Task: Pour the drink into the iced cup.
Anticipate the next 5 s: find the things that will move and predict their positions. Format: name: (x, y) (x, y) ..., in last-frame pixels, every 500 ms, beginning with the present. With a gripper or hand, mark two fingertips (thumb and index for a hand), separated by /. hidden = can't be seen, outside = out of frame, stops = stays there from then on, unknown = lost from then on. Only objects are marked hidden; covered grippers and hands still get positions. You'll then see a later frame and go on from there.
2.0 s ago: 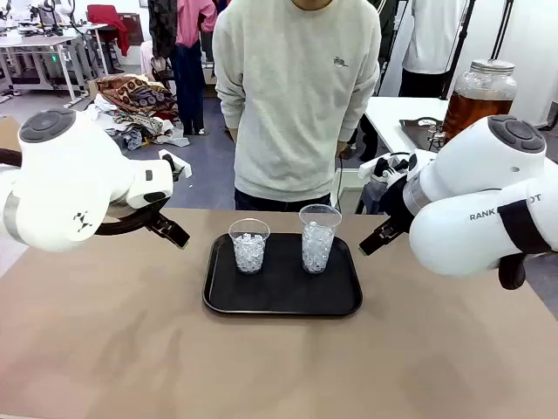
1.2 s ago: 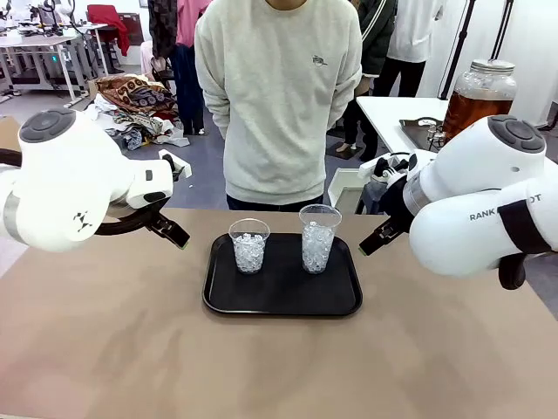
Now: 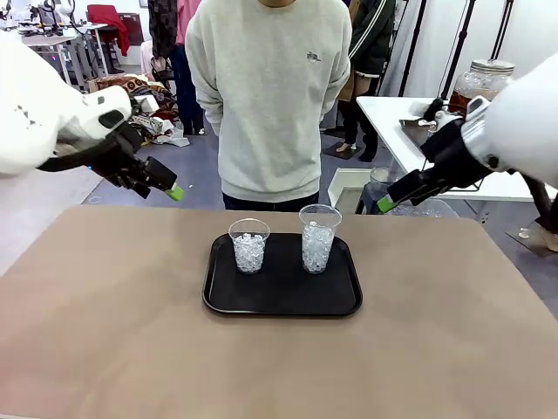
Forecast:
hand on the left: outside outside outside (242, 203)/(237, 206) (242, 204)/(239, 208) (241, 205)/(237, 208) (240, 207)/(235, 210) (236, 203)/(231, 207) (242, 171)/(244, 172) (277, 152)/(289, 158) (303, 178)/(316, 201)
hand on the right: outside outside outside (343, 208)/(345, 212) (345, 209)/(347, 213) (342, 210)/(346, 214) (340, 210)/(343, 215) (333, 210)/(337, 214) (331, 209)/(334, 214) (328, 208)/(331, 213) (325, 207)/(329, 212)
robot's left gripper: (179, 197)/(149, 193) (176, 194)/(150, 203) (175, 195)/(150, 204) (166, 182)/(143, 202) (160, 178)/(146, 211) (157, 180)/(149, 216) stops
robot's right gripper: (411, 203)/(381, 206) (415, 212)/(392, 203) (417, 214)/(393, 205) (415, 215)/(396, 190) (418, 213)/(412, 174) (418, 220)/(416, 179) stops

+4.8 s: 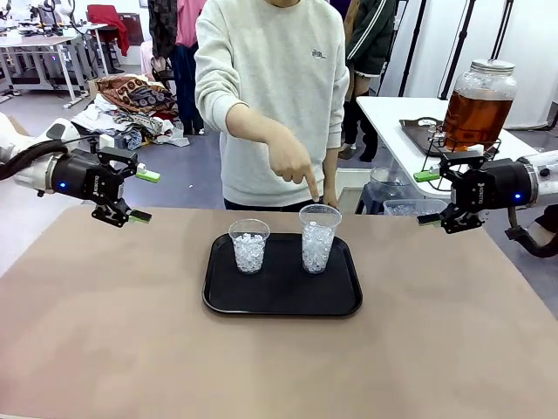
hand on the right: (325, 207)/(329, 211) (326, 208)/(329, 212) (326, 208)/(329, 212) (330, 209)/(332, 213) (341, 209)/(344, 213) stops
robot's right gripper: (418, 221)/(415, 179) (418, 221)/(415, 179) (418, 221)/(415, 179) (416, 219)/(415, 179) (413, 210)/(418, 188) (412, 216)/(420, 201) (410, 215)/(419, 201) (389, 216)/(401, 222) (379, 212)/(386, 227) (379, 213)/(386, 228) (371, 206)/(376, 228)

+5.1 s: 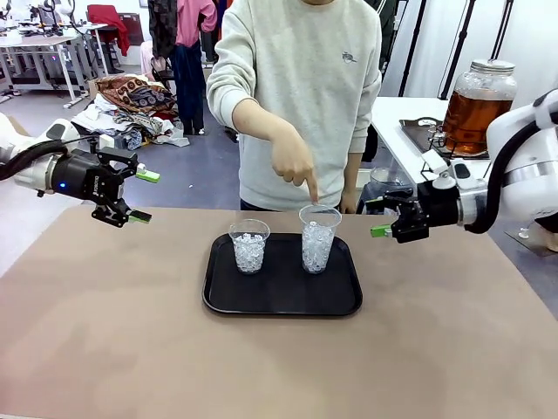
hand on the left: (307, 179)/(315, 204) (284, 168)/(289, 183) (261, 157)/(264, 162) (252, 173)/(253, 178) (243, 189)/(243, 194) (238, 199)/(236, 203) stops
robot's right gripper: (367, 207)/(372, 230) (350, 220)/(356, 243) (344, 222)/(351, 244) (334, 225)/(340, 246) (330, 228)/(336, 249) (326, 228)/(331, 248) (319, 230)/(324, 251) (312, 230)/(316, 251) (306, 230)/(309, 250) (303, 232)/(305, 247) (304, 229)/(306, 243)

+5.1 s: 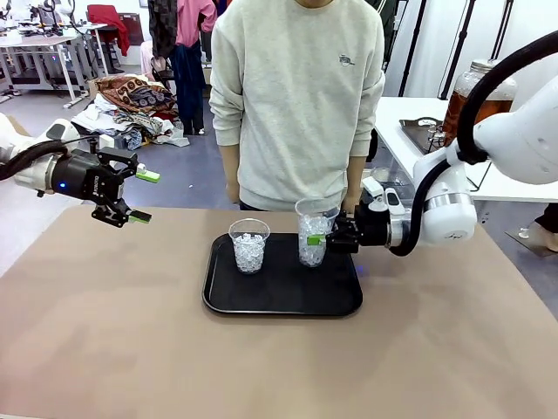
tall clear plastic cup with ice: (315, 231) (324, 200) (326, 194) stops
hand on the left: (238, 199)/(236, 203) (238, 200)/(236, 205) (236, 202)/(234, 206) (234, 202)/(232, 207) (231, 203)/(230, 208) (228, 204)/(227, 208) (225, 204)/(223, 208) (221, 205)/(219, 209) stops
hand on the right: (344, 211)/(347, 216) outside outside outside (329, 175)/(338, 181) (317, 173)/(344, 179) (306, 172)/(350, 178) stops
robot's right gripper: (305, 224)/(308, 238) (314, 192)/(319, 203) (314, 186)/(319, 196) stops

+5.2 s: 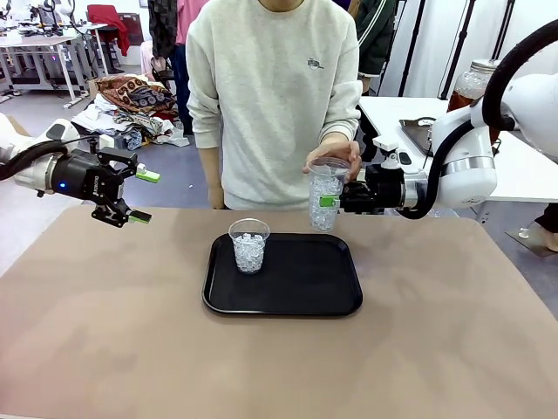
tall clear plastic cup with ice: (327, 193) (325, 190) (325, 188) (328, 185) (339, 170) (350, 156) (366, 152) (386, 156) (400, 158) (413, 160) (414, 159)
hand on the left: (222, 207)/(220, 210) (224, 206)/(222, 210) (225, 205)/(222, 209) (228, 205)/(225, 209) (243, 202)/(240, 209) (257, 200)/(255, 208) (311, 180)/(311, 186) (391, 148)/(396, 149) (420, 134)/(425, 132) (436, 125)/(441, 120) (437, 125)/(443, 120)
hand on the right: (304, 171)/(352, 178) (302, 168)/(349, 175) (302, 166)/(348, 174) (305, 162)/(351, 171) (320, 148)/(362, 157) (334, 134)/(373, 143) (355, 131)/(388, 137) (379, 135)/(405, 138) (395, 140)/(417, 140) (410, 146)/(427, 142) (411, 145)/(428, 142)
robot's right gripper: (315, 188)/(320, 199) (328, 188)/(335, 202) (350, 195)/(356, 210) (369, 199)/(377, 216) stops

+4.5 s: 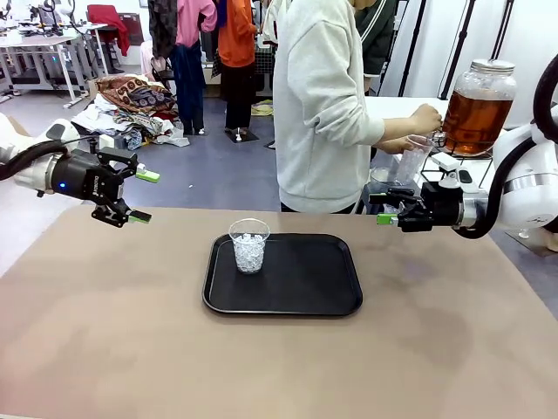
tall clear plastic cup with ice: (413, 160) (414, 159) (415, 158) (416, 158) (416, 158) (416, 158) (416, 158) (416, 158) (415, 158) (413, 160) (401, 153)
hand on the right: (410, 146)/(427, 142) (411, 145)/(428, 142) (412, 145)/(430, 142) (413, 145)/(431, 141) (413, 145)/(431, 141) (413, 145)/(431, 141) (413, 145)/(431, 141) (413, 145)/(431, 141) (412, 145)/(430, 142) (408, 146)/(427, 143) (391, 140)/(414, 138)

